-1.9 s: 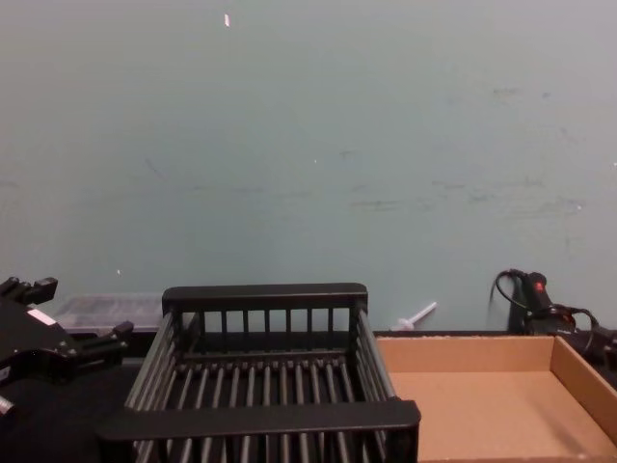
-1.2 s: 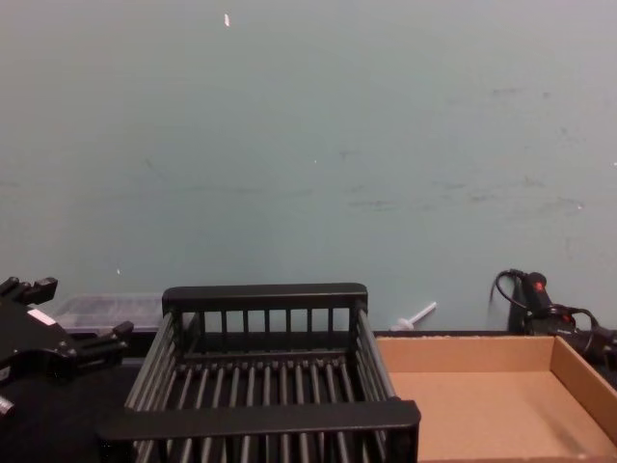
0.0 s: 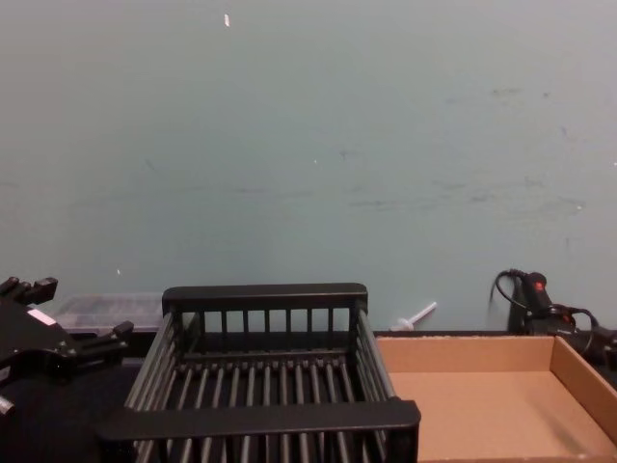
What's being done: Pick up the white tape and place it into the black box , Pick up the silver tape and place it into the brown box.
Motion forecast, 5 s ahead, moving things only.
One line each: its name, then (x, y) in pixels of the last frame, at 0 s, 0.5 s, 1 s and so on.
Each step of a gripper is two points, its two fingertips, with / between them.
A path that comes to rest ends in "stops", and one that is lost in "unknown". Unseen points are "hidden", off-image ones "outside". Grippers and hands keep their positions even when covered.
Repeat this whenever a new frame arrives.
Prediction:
right gripper: (590, 341)/(615, 309) (590, 341)/(615, 309) (593, 348)/(615, 315) (598, 360)/(615, 326) (595, 428)/(615, 394) outside outside outside outside outside outside

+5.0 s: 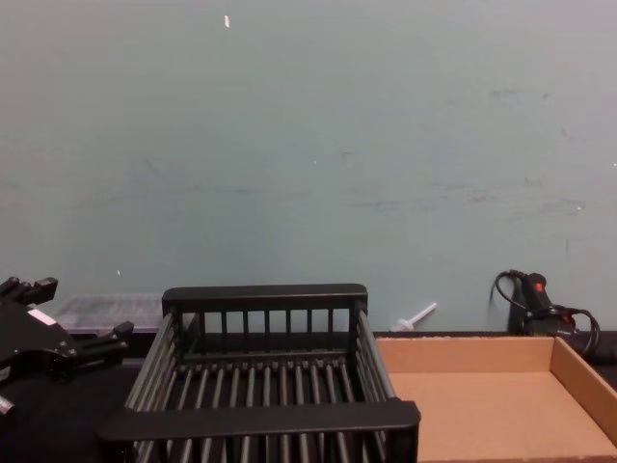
white tape roll: hidden hidden hidden hidden hidden (567, 430) (491, 368) (415, 305) (355, 277) (319, 303) (291, 334)
right gripper: outside outside outside outside outside outside outside outside (374, 253)/(384, 242) (338, 278)/(347, 267) (307, 299)/(318, 287)

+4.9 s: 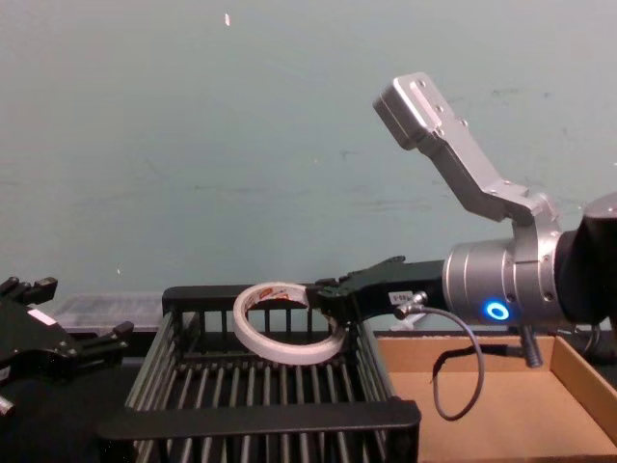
white tape roll: (290, 323) (293, 379) (294, 413) stops
right gripper: (308, 298)/(317, 287) (303, 303)/(323, 284) (294, 307)/(331, 280) (288, 308)/(341, 274) (307, 292)/(364, 258) (367, 291)/(424, 253) (447, 342)/(503, 295) (463, 392)/(516, 360) (463, 443)/(513, 432) outside outside

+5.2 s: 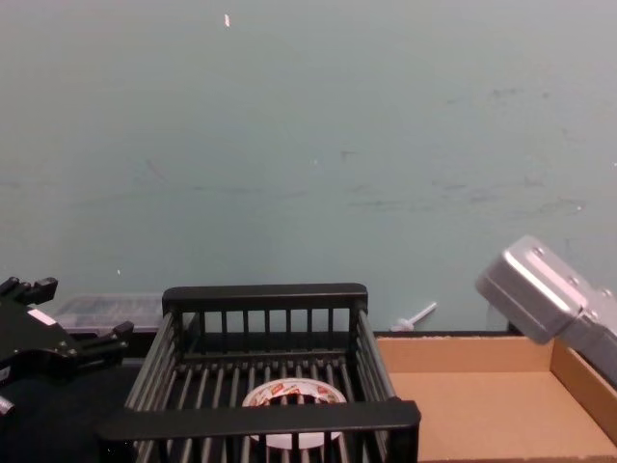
silver tape roll: hidden hidden hidden hidden hidden hidden (553, 410) (536, 336) (497, 315) (480, 339) (476, 351)
right gripper: outside outside outside outside outside (530, 461)/(543, 461) (549, 399)/(564, 389) (540, 314)/(556, 303) (502, 295)/(515, 286) (484, 320)/(497, 312) (478, 332)/(493, 325)

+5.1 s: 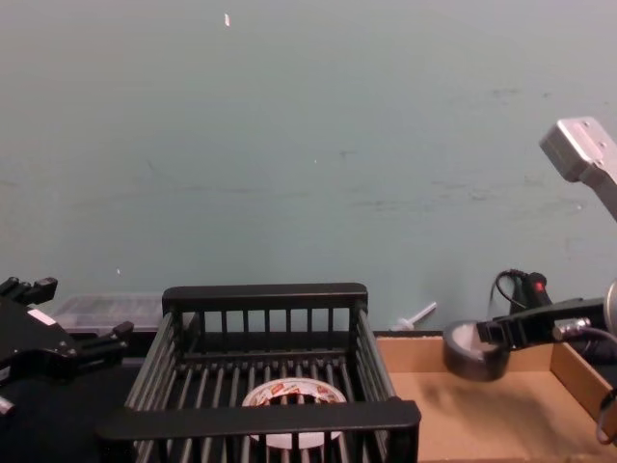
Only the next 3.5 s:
silver tape roll: (476, 351) (477, 395) stops
right gripper: (478, 332)/(494, 324) (465, 335)/(505, 320) (454, 339)/(514, 313) (478, 319)/(542, 291) (502, 299)/(570, 269) (514, 302)/(584, 269) (522, 310)/(594, 274) (526, 315)/(600, 278)

